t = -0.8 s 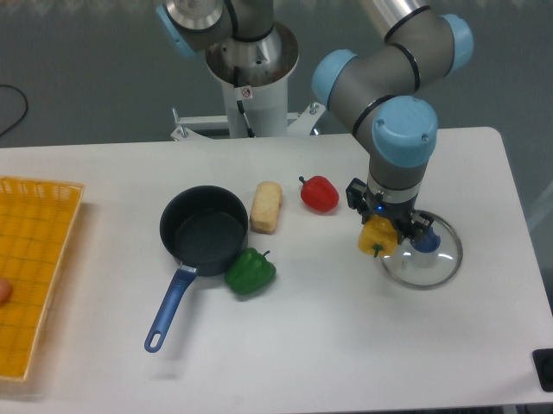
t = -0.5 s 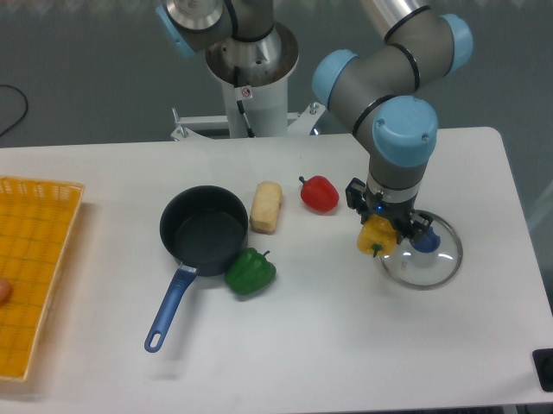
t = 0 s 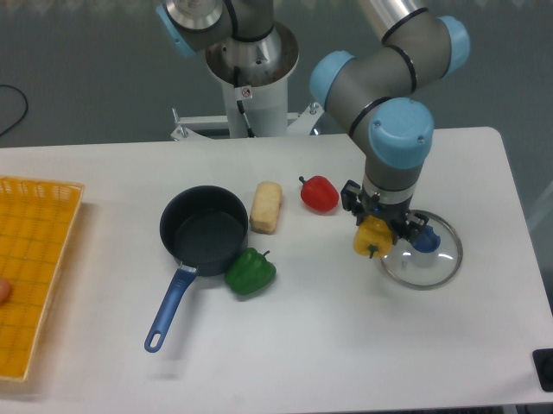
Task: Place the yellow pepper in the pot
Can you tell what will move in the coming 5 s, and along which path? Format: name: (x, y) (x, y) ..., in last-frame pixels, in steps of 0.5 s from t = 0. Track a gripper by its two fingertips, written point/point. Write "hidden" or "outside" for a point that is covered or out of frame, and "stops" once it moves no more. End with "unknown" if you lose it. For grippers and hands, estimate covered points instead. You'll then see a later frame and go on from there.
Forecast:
yellow pepper: (373, 236) (321, 249) (238, 254) (219, 239) (199, 225) (197, 221) (199, 222) stops
gripper: (394, 238)/(369, 225) (336, 250)/(312, 239) (255, 253)/(231, 242) (206, 242)/(185, 231) (206, 230)/(186, 218) (210, 227)/(191, 215) (210, 233)/(190, 221) (211, 234)/(191, 221) (213, 235)/(188, 219) stops

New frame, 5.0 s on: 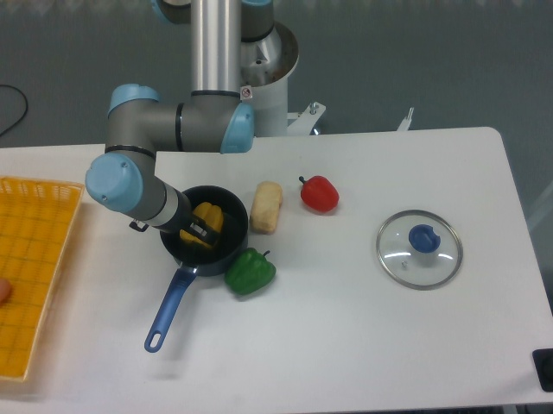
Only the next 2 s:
gripper: (215, 237)/(190, 220) (215, 239)/(190, 223) (218, 241)/(188, 220) (231, 241)/(196, 221) (248, 244)/(209, 226)

